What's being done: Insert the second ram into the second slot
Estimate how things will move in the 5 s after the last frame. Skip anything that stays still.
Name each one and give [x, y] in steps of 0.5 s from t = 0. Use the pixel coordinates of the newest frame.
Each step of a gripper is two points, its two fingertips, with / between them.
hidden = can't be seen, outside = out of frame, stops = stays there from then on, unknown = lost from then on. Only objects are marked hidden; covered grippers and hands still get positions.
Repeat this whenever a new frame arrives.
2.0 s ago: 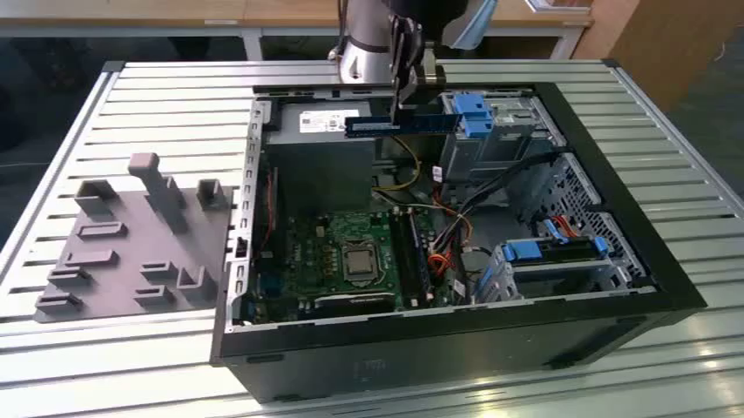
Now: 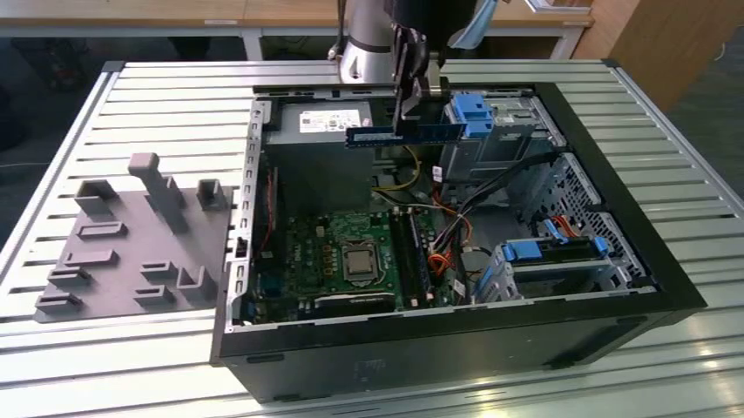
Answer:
blue RAM stick: [405, 136] [406, 139] [407, 143] [408, 148] [409, 151] stops
gripper: [405, 129]/[405, 130] [405, 133]/[406, 134] [407, 138]/[407, 139] [408, 143]/[408, 144] [409, 147]/[409, 148] stops

